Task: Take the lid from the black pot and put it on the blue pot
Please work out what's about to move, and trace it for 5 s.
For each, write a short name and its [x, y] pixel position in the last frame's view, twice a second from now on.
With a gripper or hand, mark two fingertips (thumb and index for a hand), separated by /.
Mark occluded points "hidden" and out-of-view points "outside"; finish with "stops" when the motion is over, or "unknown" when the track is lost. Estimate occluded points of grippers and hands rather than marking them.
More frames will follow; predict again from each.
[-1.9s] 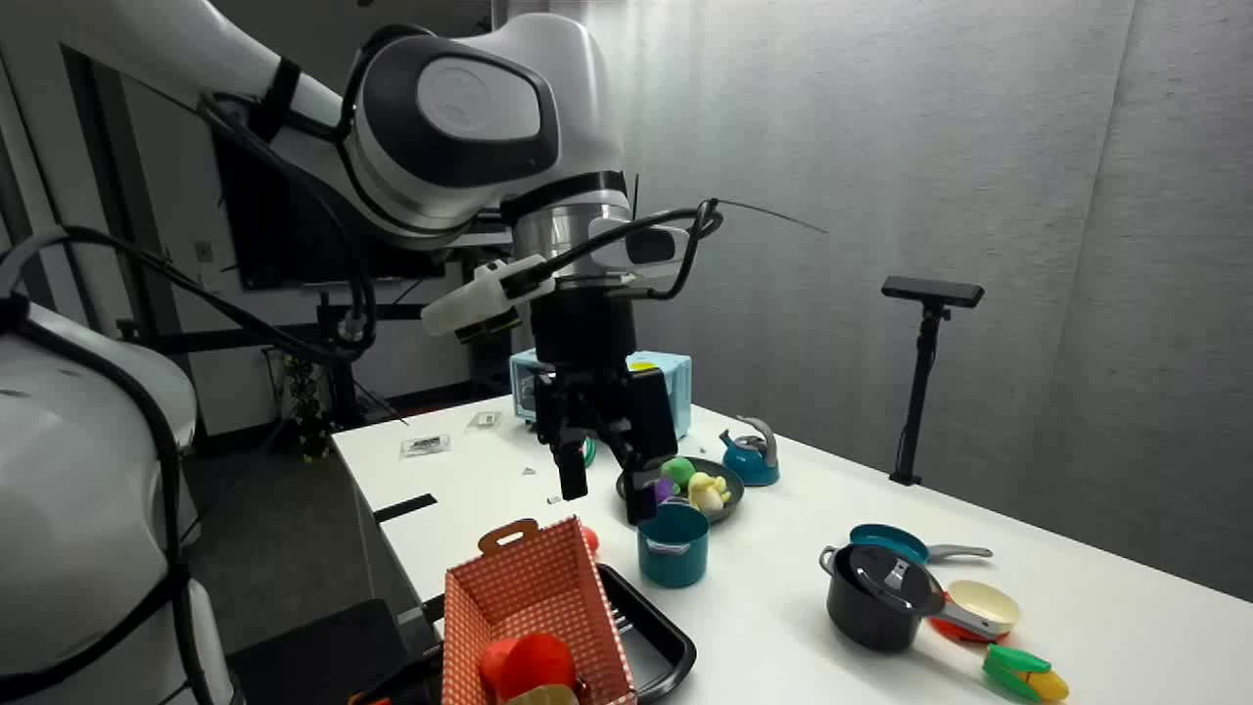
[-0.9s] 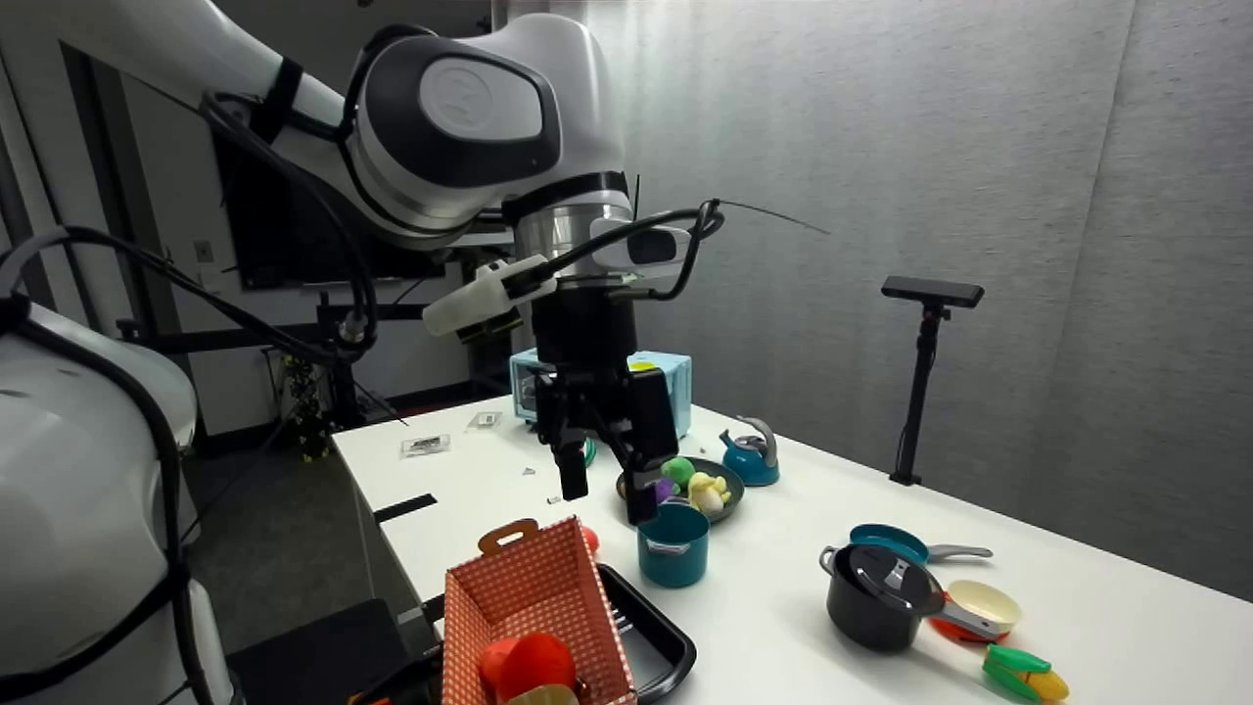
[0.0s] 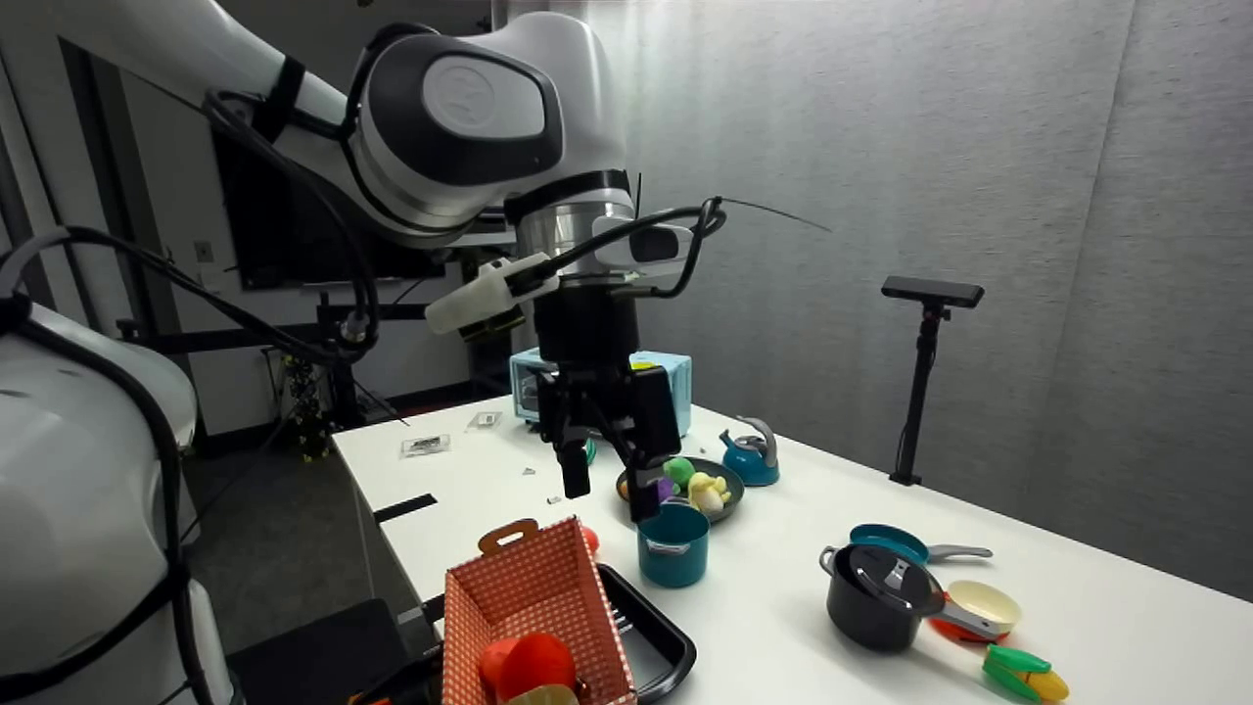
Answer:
human hand: outside outside outside outside [176, 441]/[208, 432] [201, 457]/[238, 444] [225, 476]/[266, 459] [239, 501]/[278, 485] [256, 499]/[295, 484] [252, 514]/[291, 501] [248, 529]/[287, 518]
gripper: [645, 515]/[582, 496] [664, 525]/[598, 505] [719, 504]/[650, 491] [767, 479]/[702, 467] [811, 481]/[749, 465] [866, 508]/[801, 486] [893, 516]/[826, 494] [912, 548]/[844, 523] [927, 563]/[861, 539] [945, 568]/[884, 546] [940, 594]/[874, 567]

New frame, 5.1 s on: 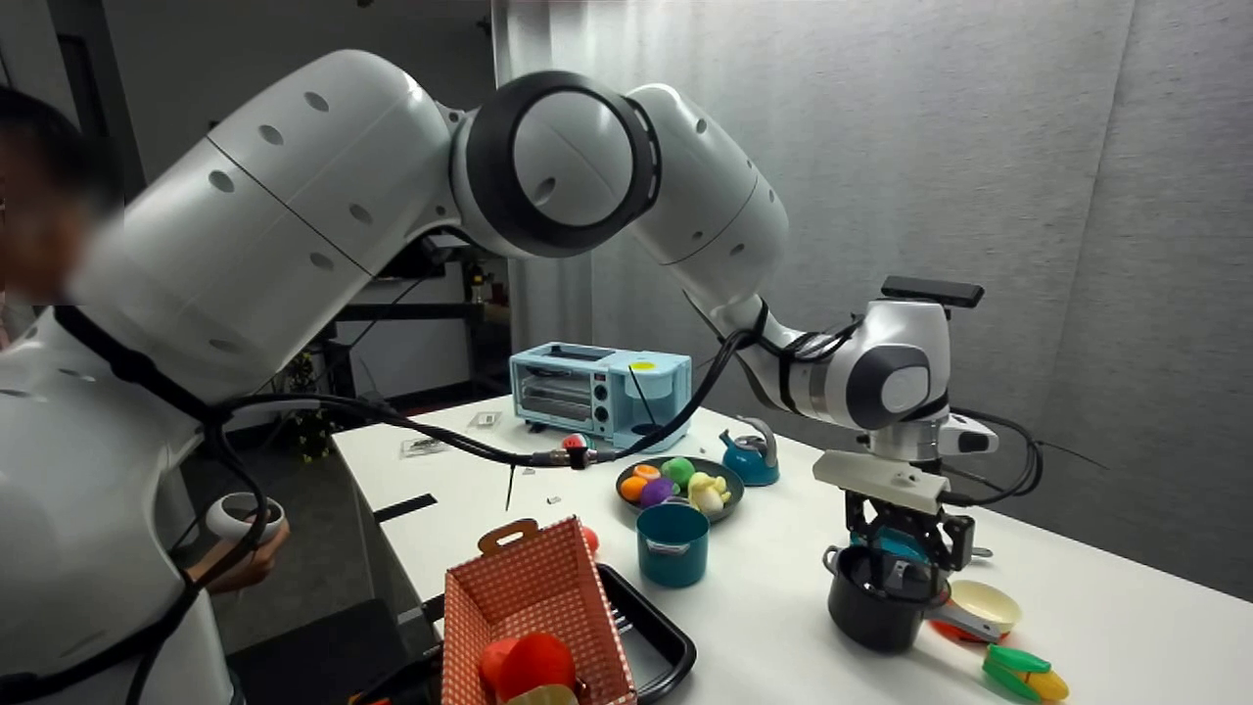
glass pot lid: [895, 580] [907, 584] [920, 587] [868, 541] [812, 500] [732, 493] [698, 492] [674, 493] [660, 493] [667, 500] [679, 513]
human hand: [247, 533]/[286, 523] [224, 508]/[257, 497] [202, 484]/[229, 472] outside outside outside outside outside outside outside outside
gripper: [935, 592]/[879, 569] [921, 584]/[905, 577] [928, 587]/[915, 582] [886, 537]/[874, 533] [819, 496]/[808, 493] [735, 488]/[725, 486] [698, 491]/[689, 489] [674, 491]/[665, 490] [661, 485]/[653, 484] [672, 491]/[664, 489] [686, 505]/[677, 503]

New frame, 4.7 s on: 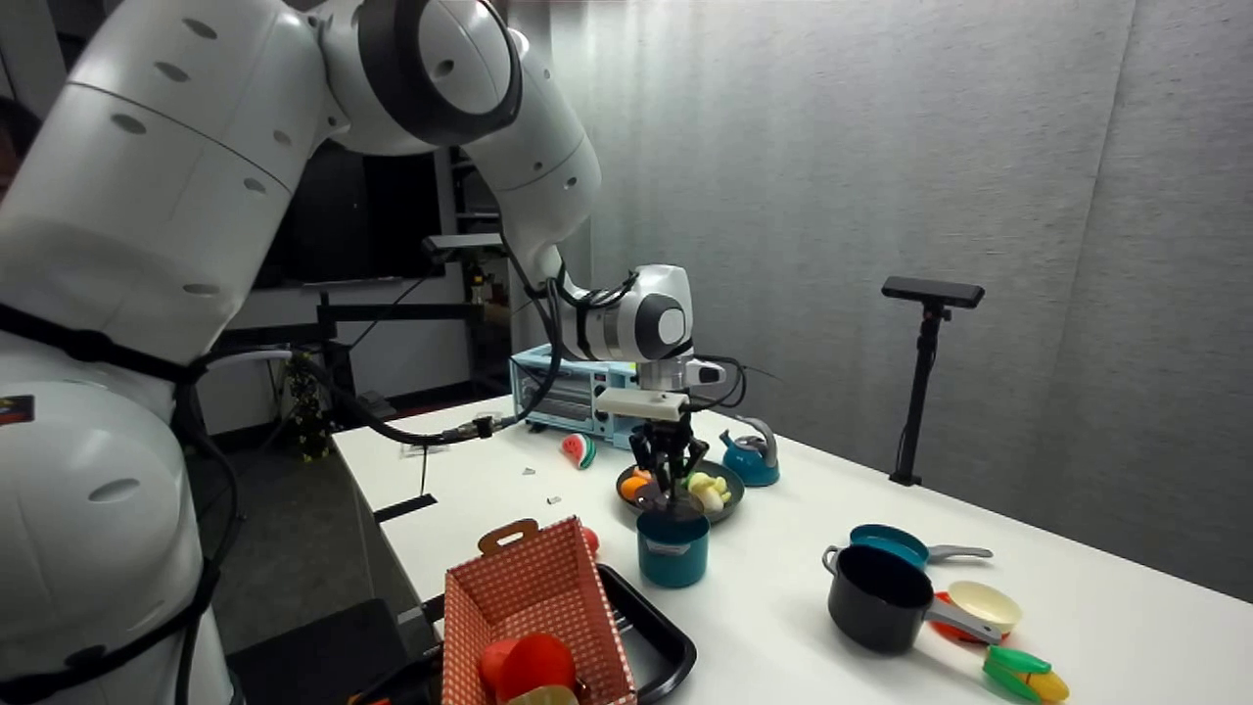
gripper: [676, 496]/[667, 494] [691, 509]/[683, 507] [694, 518]/[685, 516] [693, 517]/[684, 515] [686, 514]/[678, 511] [685, 517]/[671, 513] [696, 522]/[656, 511] [706, 509]/[658, 497] [726, 471]/[677, 460] [710, 491]/[663, 472] [645, 547]/[608, 518]

